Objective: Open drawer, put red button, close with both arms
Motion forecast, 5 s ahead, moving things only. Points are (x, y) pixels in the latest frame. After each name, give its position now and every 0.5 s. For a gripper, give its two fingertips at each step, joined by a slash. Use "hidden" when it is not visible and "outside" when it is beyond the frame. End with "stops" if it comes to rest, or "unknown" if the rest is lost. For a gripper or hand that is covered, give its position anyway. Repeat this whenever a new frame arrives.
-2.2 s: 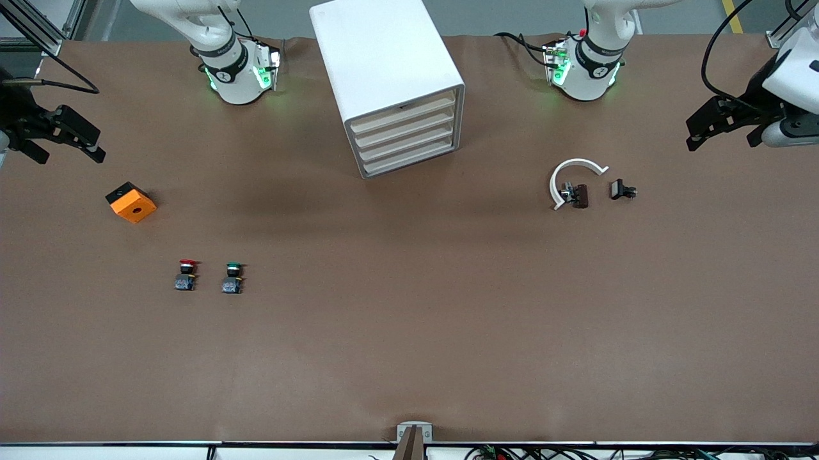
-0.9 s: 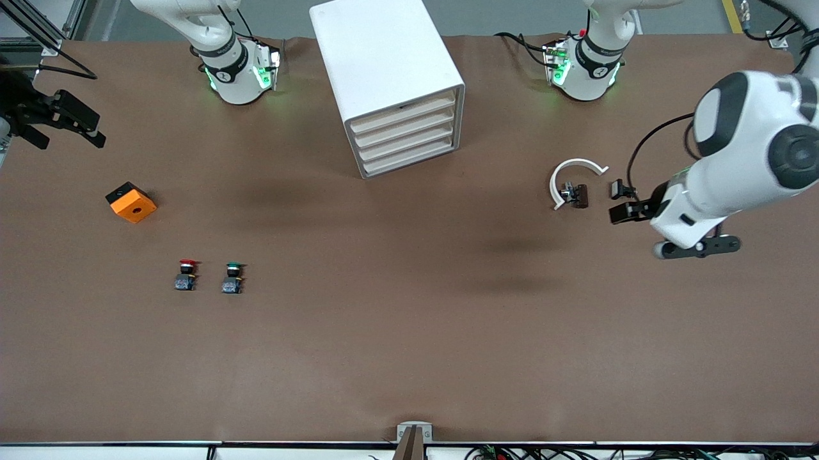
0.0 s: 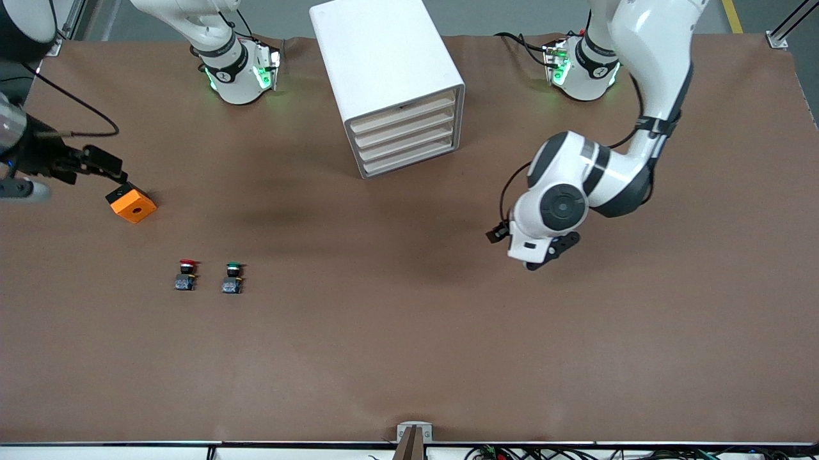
red push button: (186, 275) (186, 275) (186, 275) (186, 275) (186, 275) (186, 275) (185, 275) (182, 274) (180, 269) (204, 253) (272, 221)
white cabinet drawer: (393, 95) (393, 95) (393, 95) (393, 95) (393, 95) (393, 95) (393, 95) (393, 95) (394, 99) (400, 113) (407, 131)
robot's left gripper: (496, 231)/(526, 211) (453, 210)/(475, 183) (443, 186)/(450, 153) (425, 175)/(426, 141) (424, 160)/(424, 129) (418, 152)/(418, 129) (410, 145)/(410, 126) (406, 134)/(406, 124) (405, 132)/(405, 128) (410, 148)/(410, 143) (417, 168)/(416, 164)
robot's right gripper: (77, 180)/(124, 181) (94, 221)/(138, 222) (110, 253)/(151, 256) (145, 277)/(180, 280) (156, 286)/(189, 288) (161, 284)/(193, 286) (172, 282)/(193, 283) (177, 281)/(191, 282) (162, 281)/(177, 283) (192, 262)/(207, 268) (259, 222)/(273, 233)

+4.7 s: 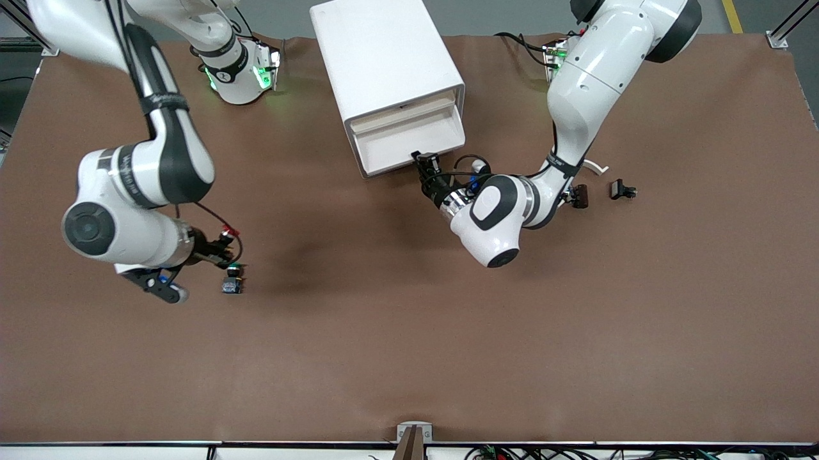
red push button: (224, 244) (307, 204) (380, 166) (423, 149) (430, 160) stops
white cabinet drawer: (403, 121) (410, 139) (413, 150) stops
robot's left gripper: (413, 157)/(413, 153) (421, 177)/(420, 172) (427, 189)/(427, 185) (430, 206)/(429, 189) (440, 223)/(444, 188) (484, 246)/(495, 204) (528, 245)/(549, 207) (552, 236)/(588, 205) (590, 219)/(639, 199) (620, 196)/(675, 179) (676, 161)/(732, 157)
robot's right gripper: (213, 248)/(227, 256) (300, 203)/(313, 214) (367, 168)/(378, 180) (415, 146)/(425, 158) (417, 150)/(432, 169) (405, 151)/(431, 176) (339, 185)/(375, 204) (223, 220)/(266, 229) (128, 227)/(175, 230) (89, 226)/(141, 230) (86, 219)/(135, 226)

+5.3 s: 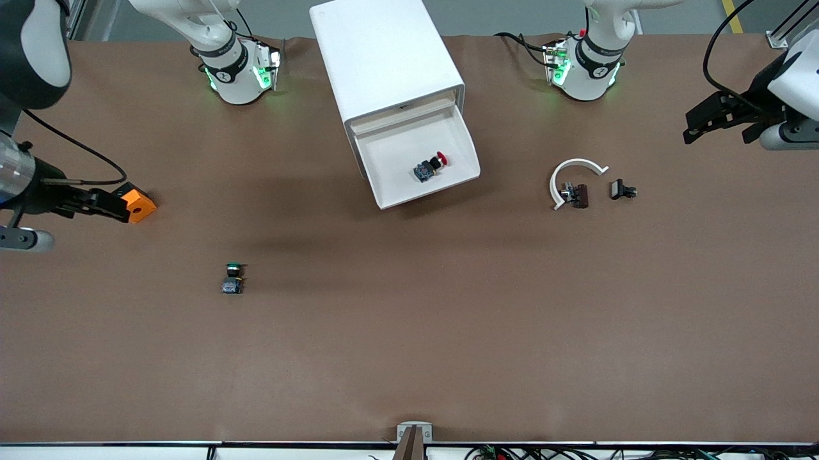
red push button: (430, 166) (430, 166) (430, 166) (430, 166) (430, 166) (430, 166) hidden hidden hidden hidden (408, 121)
white cabinet drawer: (415, 153) (415, 153) (415, 153) (415, 153) (415, 153) (415, 153) (412, 150) (404, 127) (395, 100) stops
robot's left gripper: (687, 140)/(741, 139) (686, 137)/(739, 136) (660, 184)/(710, 182) (561, 232)/(602, 225) (482, 250)/(517, 240) (440, 234)/(473, 224) (417, 207)/(450, 197) (405, 177)/(437, 166) (393, 158)/(426, 148) (388, 151)/(420, 139) (394, 175)/(426, 161)
robot's right gripper: (75, 213)/(125, 217) (58, 199)/(111, 202) (45, 189)/(97, 194) (30, 167)/(84, 171) (30, 157)/(83, 160) (25, 155)/(80, 157) (23, 155)/(79, 156) (20, 154)/(77, 155) (23, 151)/(79, 151) (30, 149)/(84, 149) (34, 148)/(87, 148)

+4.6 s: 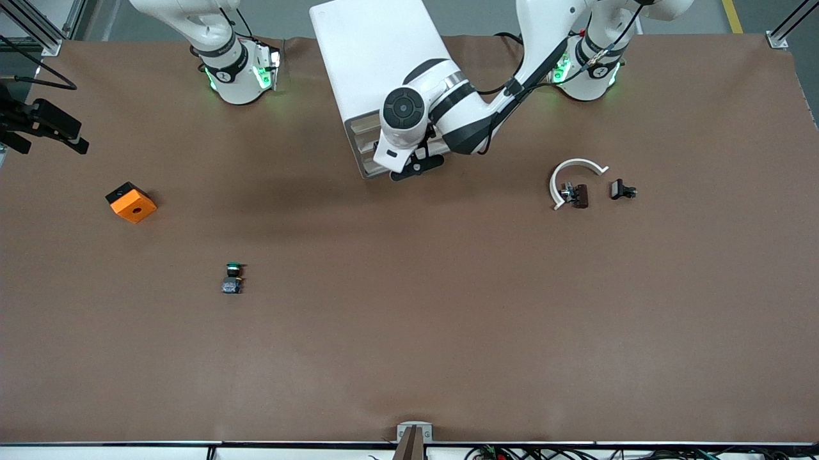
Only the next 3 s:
robot's left gripper: (387, 152)/(419, 140) (402, 190)/(435, 175) (469, 231)/(506, 217) (552, 249)/(594, 235) (635, 223)/(687, 216) (700, 182)/(759, 181) (684, 141)/(740, 140)

